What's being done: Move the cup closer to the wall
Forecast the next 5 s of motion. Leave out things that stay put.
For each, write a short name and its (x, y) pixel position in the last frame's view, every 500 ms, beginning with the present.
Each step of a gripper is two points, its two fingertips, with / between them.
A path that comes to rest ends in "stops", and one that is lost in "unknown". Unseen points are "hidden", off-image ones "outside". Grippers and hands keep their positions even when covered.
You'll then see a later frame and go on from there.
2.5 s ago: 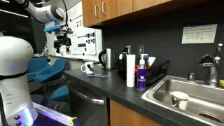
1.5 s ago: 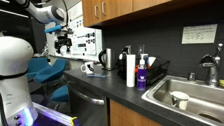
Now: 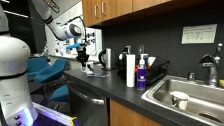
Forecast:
white mug with black logo: (89, 68) (89, 68) (89, 68) (89, 68) (88, 68) (86, 68) (85, 67) (82, 67) stops
gripper: (85, 67)/(84, 67) (88, 68)/(88, 68) (93, 68)/(93, 68) (96, 66)/(96, 66) (94, 66)/(94, 66) (92, 65)/(92, 65) (89, 65)/(89, 65) (87, 64)/(87, 64) (88, 64)/(88, 64) (83, 64)/(83, 64) (75, 64)/(73, 64)

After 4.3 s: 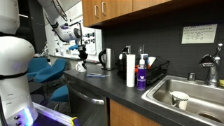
gripper: (85, 64)/(85, 64) (77, 64)/(77, 64) (74, 63)/(70, 63) (75, 65)/(69, 65) (76, 66)/(69, 66) (76, 66)/(69, 66) (76, 66)/(70, 66) (78, 68)/(72, 68) (78, 69)/(76, 69) (78, 68)/(77, 68) (80, 68)/(78, 68)

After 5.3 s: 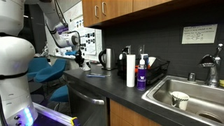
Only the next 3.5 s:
white mug with black logo: (86, 65) (88, 65) (91, 65) stops
gripper: (81, 67)/(80, 67) (86, 66)/(85, 66) (88, 66)/(87, 66) (89, 65)/(86, 65) (87, 65)/(83, 64) (81, 65)/(76, 64) (80, 63)/(73, 63) (78, 61)/(71, 62)

